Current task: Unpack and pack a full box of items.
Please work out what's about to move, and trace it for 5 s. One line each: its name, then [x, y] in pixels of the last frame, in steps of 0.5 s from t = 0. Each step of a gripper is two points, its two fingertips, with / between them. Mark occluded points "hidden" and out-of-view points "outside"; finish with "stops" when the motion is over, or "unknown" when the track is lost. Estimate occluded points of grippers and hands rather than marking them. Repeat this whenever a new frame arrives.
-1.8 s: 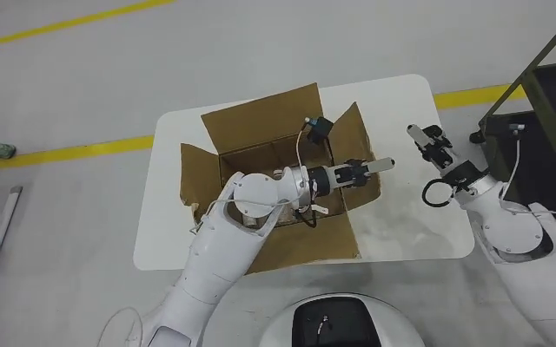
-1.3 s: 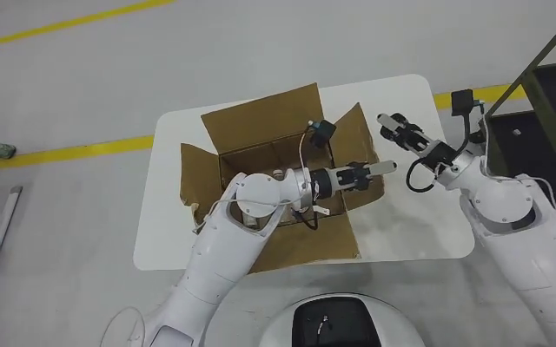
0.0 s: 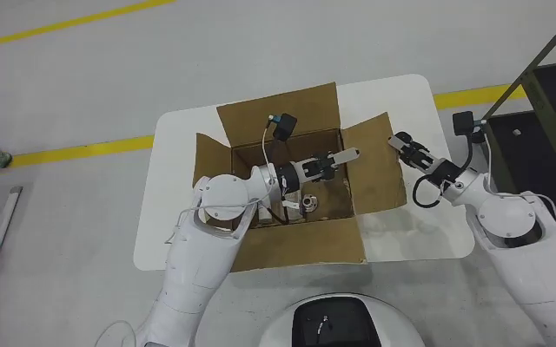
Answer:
open cardboard box: [292, 180] [288, 180] [289, 180] [288, 180] [287, 180] [287, 180] [287, 179] [294, 176] [303, 173] stops
clear plastic water bottle: [293, 196] [290, 197] [291, 196] [289, 197] [289, 197] [289, 197] [290, 195] [294, 185] [294, 169] [286, 160] [280, 153]
small white spray bottle: [264, 205] [268, 205] [271, 204] [271, 204] hidden hidden hidden hidden [278, 197] stops
round metal flange: [309, 203] [307, 204] [308, 203] [306, 204] [305, 204] [305, 204] [307, 204] [314, 201] [321, 198] stops
robot's left gripper: [330, 166]/[358, 153] [329, 166]/[357, 153] [283, 182]/[329, 172] [277, 184]/[324, 179] [260, 193]/[307, 188] [268, 196]/[303, 193] [272, 196]/[302, 195] [283, 182]/[303, 181] [285, 170]/[306, 166] [281, 158]/[303, 154] [265, 152]/[287, 148]
robot's right gripper: [388, 139]/[388, 139] [384, 143]/[384, 143] [386, 139]/[386, 139] [383, 141]/[383, 141] [382, 140]/[382, 140] [383, 140]/[383, 140] [381, 141]/[381, 141] [394, 132]/[394, 132] [409, 113]/[419, 117] [403, 101]/[416, 90] [359, 137]/[359, 137]

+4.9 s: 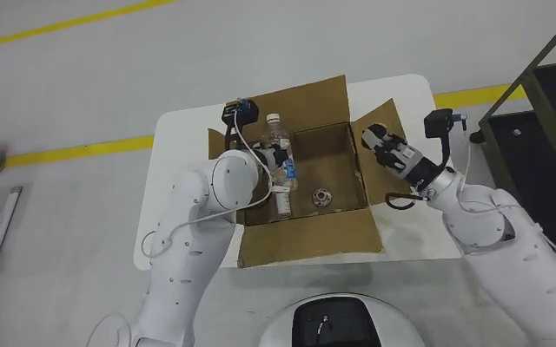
clear plastic water bottle: [280, 154] [280, 151] [252, 149] [200, 159] [183, 179] [183, 201] [187, 219] [192, 228] [194, 232] stops
robot's left gripper: [267, 153]/[290, 149] [265, 153]/[288, 149] [236, 126]/[260, 125] [157, 131]/[185, 130] [170, 184]/[195, 187] [172, 185]/[196, 188] [171, 216]/[192, 216] [181, 227]/[202, 227] [178, 230]/[209, 230] [169, 224]/[217, 225] [167, 219]/[216, 220]
robot's right gripper: [362, 131]/[362, 131] [357, 142]/[357, 141] [356, 145]/[356, 145] [352, 147]/[353, 147] [349, 148]/[349, 148] [345, 146]/[345, 146] [349, 147]/[349, 146] [350, 142]/[350, 142] [353, 141]/[354, 140] [387, 113]/[401, 102] [401, 137]/[415, 135]

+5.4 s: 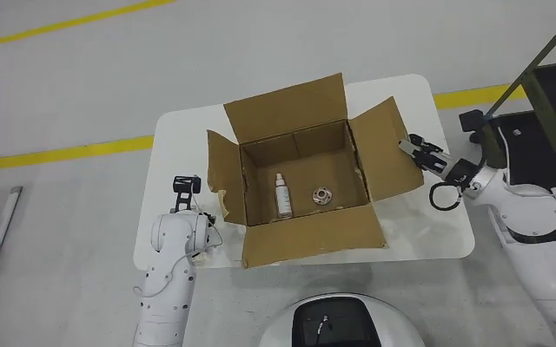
open cardboard box: [303, 171] [323, 165] stops
small white spray bottle: [282, 197] [293, 192] [308, 189] [318, 187] [321, 187] [321, 187] [321, 187] hidden hidden hidden hidden
round metal flange: [321, 196] [337, 192] [340, 191] [340, 191] [340, 191] [340, 191] [340, 191] hidden hidden hidden hidden
robot's right gripper: [398, 143]/[399, 143] [422, 132]/[424, 132] [377, 123]/[402, 106] [315, 162]/[350, 144] [311, 160]/[354, 138] [305, 162]/[353, 138] [303, 165]/[351, 143] [296, 178]/[344, 162] [294, 179]/[341, 165] [304, 179]/[338, 173] [312, 182]/[335, 178]

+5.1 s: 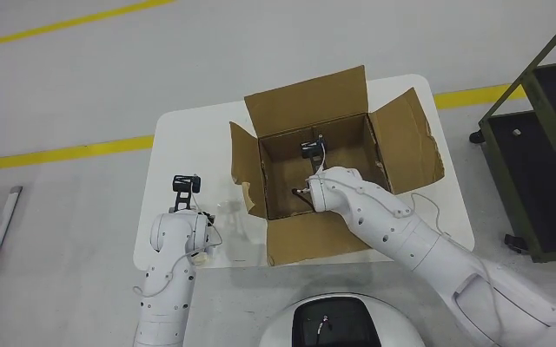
small white spray bottle: hidden hidden [308, 165] [313, 154] [315, 152] [345, 160] [395, 173] [445, 187] [449, 203] [432, 216] [428, 218]
robot's right gripper: [312, 183]/[334, 179] [313, 185]/[331, 181] [305, 169]/[316, 168] [307, 146]/[315, 148] [313, 146]/[318, 149] [343, 110]/[348, 112] [451, 110]/[459, 112] [476, 165]/[487, 169] [439, 201]/[451, 203] [424, 213]/[437, 213] [421, 217]/[434, 216]

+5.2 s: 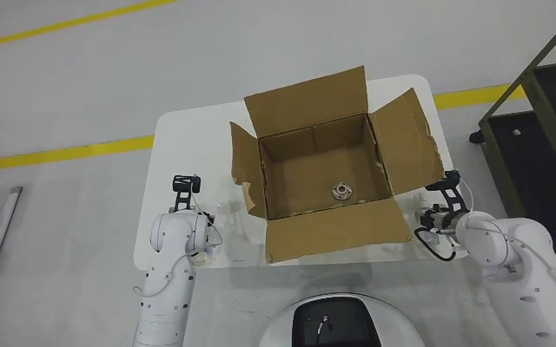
robot's right gripper: [418, 216]/[432, 215] [407, 206]/[459, 205] [481, 132]/[529, 141] [366, 132]/[366, 132] [341, 157]/[342, 157] [338, 148]/[338, 148] [340, 162]/[340, 161] [337, 169]/[338, 169] [329, 189]/[350, 175] [332, 194]/[352, 181] [329, 195]/[353, 180]

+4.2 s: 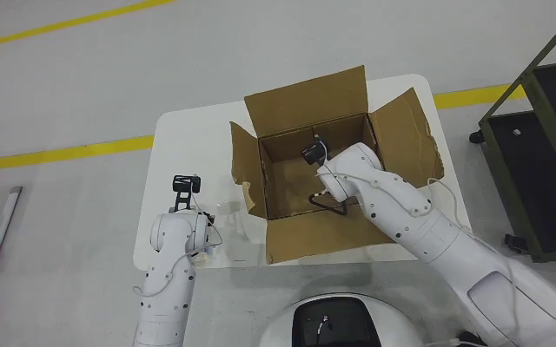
round metal flange: hidden hidden hidden hidden hidden [327, 152] [327, 147] [368, 110] [377, 102] [444, 80] [486, 148]
robot's right gripper: [331, 190]/[352, 176] [332, 194]/[352, 181] [331, 195]/[350, 182] [332, 195]/[348, 186] [331, 180]/[337, 177] [326, 148]/[332, 146] [324, 152]/[329, 150] [373, 99]/[374, 102] [378, 99]/[377, 102] [446, 78]/[448, 80] [487, 146]/[494, 147]

